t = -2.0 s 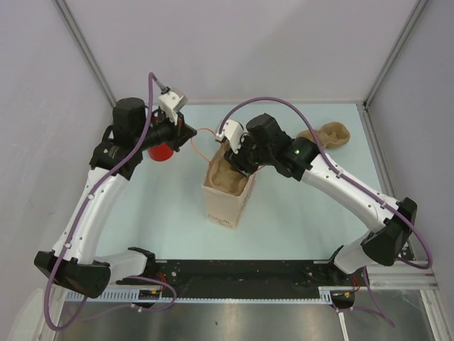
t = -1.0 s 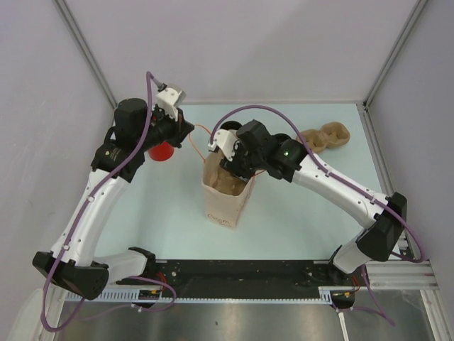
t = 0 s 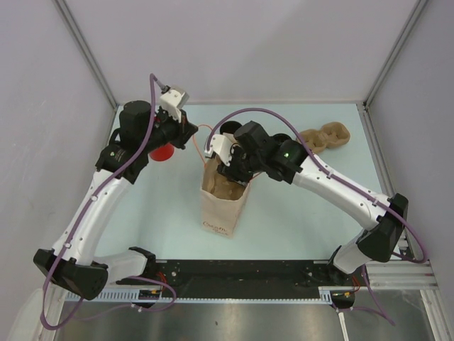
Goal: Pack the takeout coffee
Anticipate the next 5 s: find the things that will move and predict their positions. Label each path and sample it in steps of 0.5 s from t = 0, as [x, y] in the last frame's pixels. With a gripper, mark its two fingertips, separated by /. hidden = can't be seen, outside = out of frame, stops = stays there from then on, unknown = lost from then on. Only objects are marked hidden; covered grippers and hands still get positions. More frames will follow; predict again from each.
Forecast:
paper bag with orange handles: [226, 187] [228, 187] [227, 186] [226, 186] [225, 188] [224, 188] [224, 187] [223, 184] [222, 181] [222, 180] [223, 176]
robot's left gripper: [197, 128]/[197, 128] [189, 124]/[189, 124] stops
robot's right gripper: [228, 179]/[232, 168] [231, 175]/[235, 164] [233, 179]/[236, 168] [231, 187]/[234, 178] [231, 191]/[234, 182] [231, 192]/[234, 182] [229, 188]/[232, 178] [225, 188]/[230, 169] [220, 175]/[226, 151] [242, 149]/[248, 119] [251, 174]/[251, 155]

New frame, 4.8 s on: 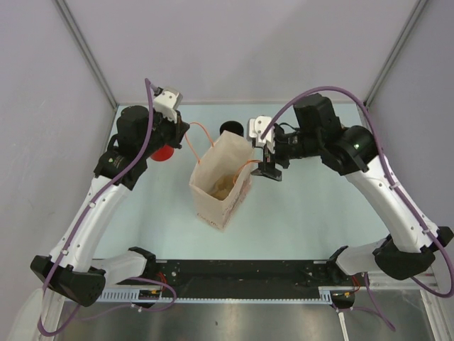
paper bag with orange handles: [222, 180] [224, 170] [226, 162] [215, 157] [226, 169] [233, 184] [236, 189] [236, 181] [220, 160] [194, 158] [176, 166]
brown pulp cup carrier: [224, 189] [226, 180] [228, 173] [216, 164] [222, 170] [228, 175] [230, 177] [227, 174] [215, 162] [194, 169] [177, 177]
black coffee cup with lettering: [231, 138] hidden hidden hidden [222, 120] [217, 121] [215, 121] [214, 121] [214, 121] [216, 121] [218, 121]
robot's left gripper: [188, 125]/[188, 125] [188, 121]/[188, 121] [192, 112]/[192, 112] [195, 91]/[195, 91] [200, 110]/[200, 110] [209, 126]/[209, 126] [219, 142]/[219, 142] [215, 135]/[215, 135] [190, 120]/[190, 120] [176, 129]/[176, 129] [145, 135]/[145, 135]
robot's right gripper: [252, 172]/[253, 144] [248, 158]/[248, 158] [248, 160]/[248, 160] [250, 170]/[250, 170] [262, 210]/[262, 210] [274, 235]/[274, 235] [279, 245]/[279, 245] [275, 225]/[275, 225] [256, 193]/[256, 161] [251, 158]/[261, 129] [250, 151]/[262, 123]

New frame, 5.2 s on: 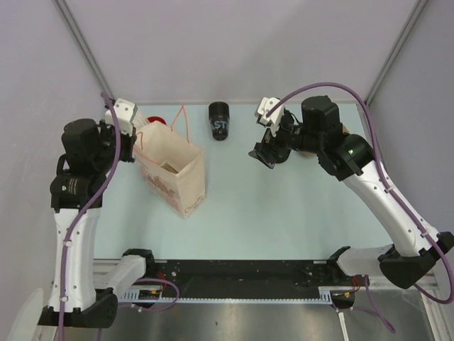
paper bag with orange handles: [171, 169] [152, 175] [135, 171] [119, 168] [113, 168] stops
brown pulp cup carrier: [172, 178] [158, 184] [142, 182] [126, 179] [121, 178] [120, 178] hidden hidden [120, 178] stops
robot's left gripper: [135, 136]/[135, 136] [106, 133]/[106, 133] [91, 123]/[91, 123] [72, 124]/[72, 124] [50, 120]/[81, 121] [75, 73]/[111, 88] [174, 67]/[194, 85] [199, 81]/[216, 94] [202, 87]/[222, 94] [204, 87]/[223, 94] [200, 84]/[218, 93]
robot's right gripper: [250, 152]/[262, 124] [253, 155]/[265, 128] [253, 156]/[265, 129] [253, 155]/[266, 128] [253, 156]/[266, 129] [264, 145]/[280, 121] [288, 146]/[305, 128] [293, 158]/[309, 142] [294, 159]/[311, 144] [296, 162]/[313, 146] [298, 160]/[315, 145]

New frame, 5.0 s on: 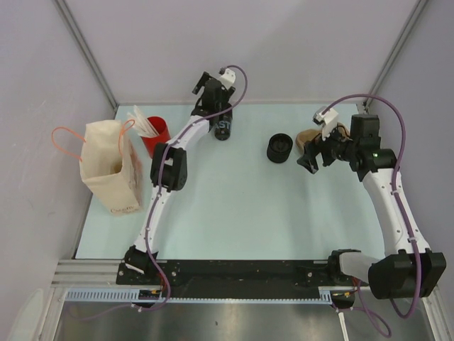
black coffee cup with lettering: [222, 121] [228, 123] [236, 125] [243, 129] [245, 130] [244, 130] [239, 127] [230, 123] [229, 123] [228, 122] [237, 128]
robot's left gripper: [200, 84]/[218, 94] [201, 87]/[218, 98] [207, 101]/[222, 114] [209, 98]/[225, 111] [212, 117]/[227, 130] [219, 113]/[234, 127] [223, 114]/[237, 128] [223, 115]/[237, 129] [216, 115]/[232, 126] [219, 119]/[233, 131] [225, 128]/[235, 142]
robot's right gripper: [298, 160]/[315, 145] [299, 161]/[316, 146] [298, 162]/[315, 146] [281, 133]/[294, 121] [267, 108]/[274, 103] [259, 109]/[268, 106] [251, 114]/[258, 111] [245, 119]/[251, 116] [252, 113]/[257, 112] stops

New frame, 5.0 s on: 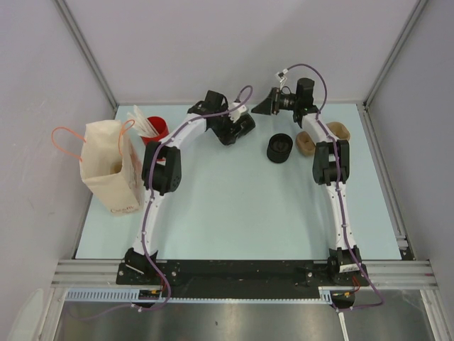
black coffee cup with lettering: [238, 128] [240, 132] [243, 131] [237, 130] [230, 132] [225, 135] [223, 136] [218, 138] [215, 138] stops
robot's left gripper: [225, 129]/[235, 143] [226, 138]/[234, 151] [222, 136]/[232, 149] [219, 137]/[230, 148] [214, 141]/[226, 150] [212, 142]/[224, 150] [207, 143]/[219, 151] [203, 146]/[215, 154] [201, 143]/[213, 150] [196, 136]/[210, 145] [190, 106]/[207, 119]
robot's right gripper: [251, 111]/[254, 110] [249, 120]/[252, 120] [250, 123]/[251, 123] [240, 123]/[240, 123] [228, 127]/[229, 126] [222, 132]/[222, 131] [218, 134]/[219, 132] [213, 140]/[216, 136] [212, 128]/[218, 119] [242, 113]/[250, 98] [282, 159]/[292, 141]

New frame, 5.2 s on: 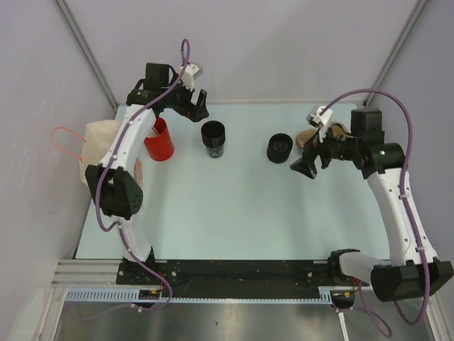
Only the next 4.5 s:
robot's left gripper: [191, 103]/[208, 114] [198, 112]/[210, 120] [206, 121]/[214, 126] [205, 120]/[212, 125] [206, 123]/[210, 126] [206, 123]/[210, 126] [205, 123]/[210, 126] [206, 123]/[209, 125] [206, 123]/[207, 124] [201, 122]/[201, 122]
robot's right gripper: [291, 166]/[304, 146] [292, 162]/[305, 146] [283, 170]/[296, 153] stops

